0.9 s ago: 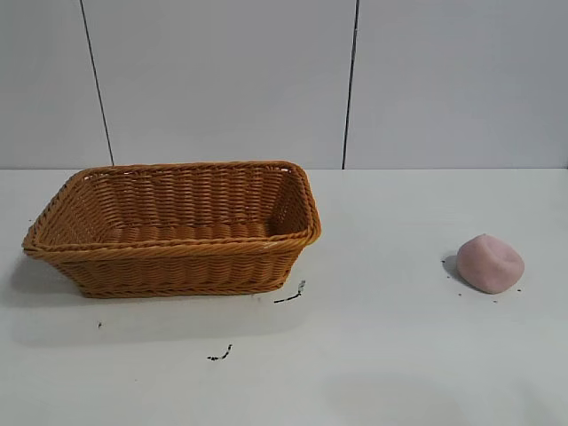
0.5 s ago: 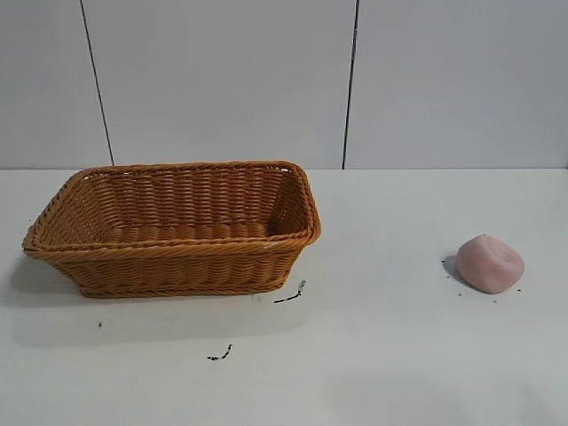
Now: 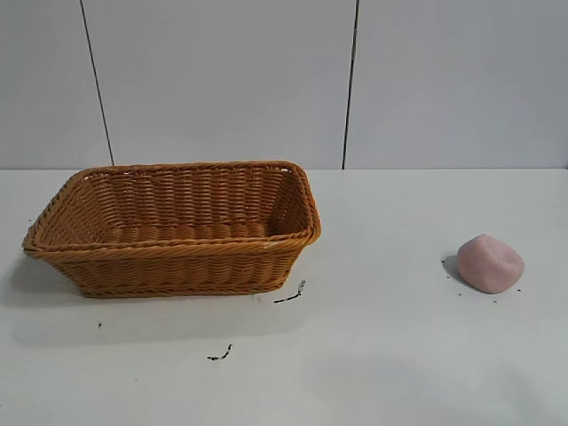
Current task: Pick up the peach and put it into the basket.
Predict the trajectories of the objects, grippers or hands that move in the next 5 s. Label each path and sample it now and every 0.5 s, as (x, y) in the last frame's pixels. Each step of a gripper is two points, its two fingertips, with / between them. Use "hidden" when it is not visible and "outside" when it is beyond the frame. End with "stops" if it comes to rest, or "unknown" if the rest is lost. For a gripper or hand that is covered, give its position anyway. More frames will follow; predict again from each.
pink peach: (490, 264) (490, 264) (490, 264) (490, 264) (490, 264) (490, 261) (505, 179) (492, 43) (292, 43) (239, 154) (205, 217)
black robot gripper: outside outside outside (454, 226)/(539, 225) (443, 264)/(524, 262) (463, 267)/(515, 257) (489, 185)/(524, 167) (474, 48)/(511, 28) (276, 48)/(308, 25) (226, 162)/(254, 142) (188, 185)/(231, 169)

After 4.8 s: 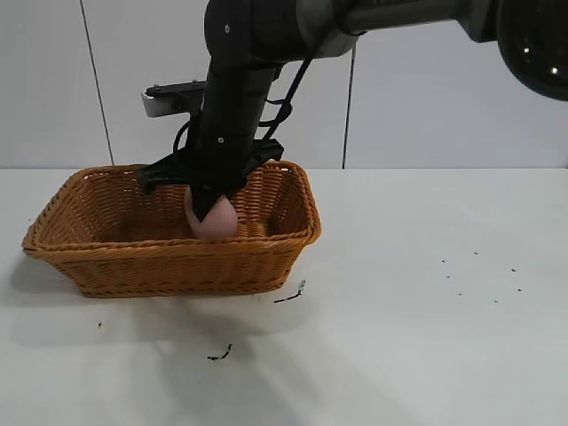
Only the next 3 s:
pink peach: (211, 211) (198, 223) (191, 230) stops
black robot gripper: (200, 221)/(225, 202) (175, 146)/(237, 133) (225, 83)/(302, 76) (392, 66)/(466, 64) (466, 40)/(550, 41) outside outside

